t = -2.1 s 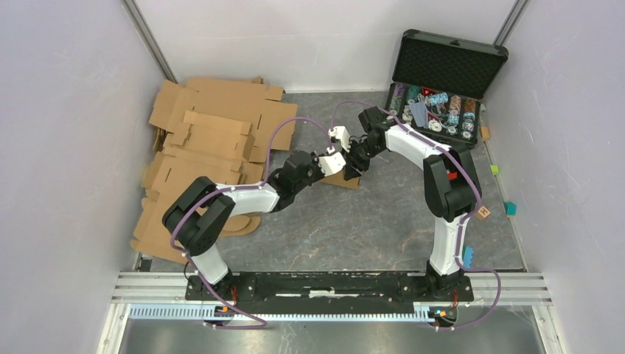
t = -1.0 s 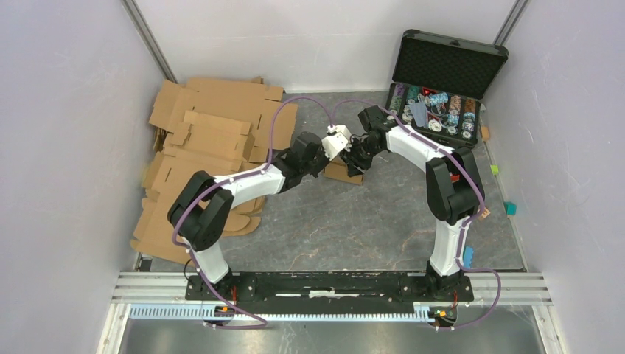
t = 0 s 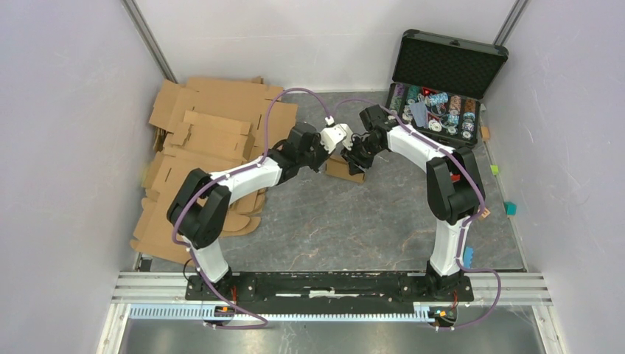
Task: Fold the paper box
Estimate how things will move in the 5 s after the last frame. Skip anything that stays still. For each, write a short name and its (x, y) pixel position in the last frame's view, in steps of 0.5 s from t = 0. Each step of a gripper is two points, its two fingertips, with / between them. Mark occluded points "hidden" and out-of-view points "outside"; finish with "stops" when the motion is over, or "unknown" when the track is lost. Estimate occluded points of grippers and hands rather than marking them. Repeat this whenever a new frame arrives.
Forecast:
small brown cardboard box: (345, 169) (343, 168) (336, 170) (335, 172) (339, 166) (336, 172) (338, 174) (337, 179) (334, 187) (332, 196) (330, 202)
robot's left gripper: (328, 156)/(328, 156) (328, 152)/(328, 152) (294, 169)/(309, 179) (290, 159)/(304, 167) (310, 161)/(317, 172) (315, 164)/(321, 176) (311, 168)/(317, 180) (330, 173)/(332, 184) (331, 181)/(332, 184) (330, 194)/(333, 198) (325, 200)/(328, 205)
robot's right gripper: (350, 173)/(352, 167) (350, 171)/(351, 166) (342, 175)/(344, 170) (342, 180)/(344, 175) (344, 177)/(346, 172) (336, 181)/(337, 176) (352, 179)/(354, 174) (337, 194)/(338, 188) (337, 200)/(343, 179) (359, 194)/(377, 177) (360, 195)/(375, 181)

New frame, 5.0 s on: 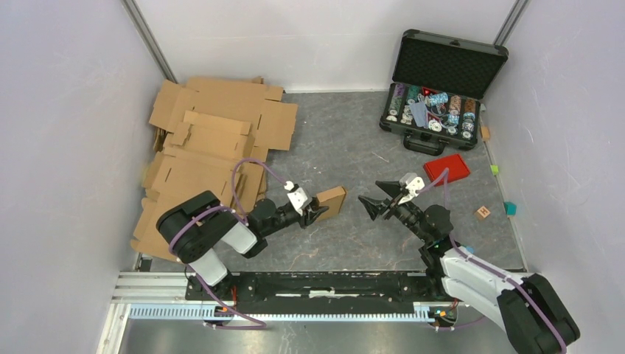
robot's left gripper: (325, 200)/(328, 205) (326, 200)/(329, 205) (327, 199)/(330, 205) (325, 198)/(331, 211) (322, 188)/(332, 204) (324, 193)/(331, 203) (327, 193)/(330, 200) (332, 189)/(334, 196) stops
robot's right gripper: (359, 196)/(374, 182) (338, 195)/(355, 180) (333, 191)/(349, 182) (332, 193)/(341, 186) (331, 193)/(341, 186) (330, 193)/(341, 185) (340, 190)/(355, 178) (359, 182)/(374, 176) (354, 183)/(363, 185) (348, 181)/(356, 184) (347, 183)/(354, 185)

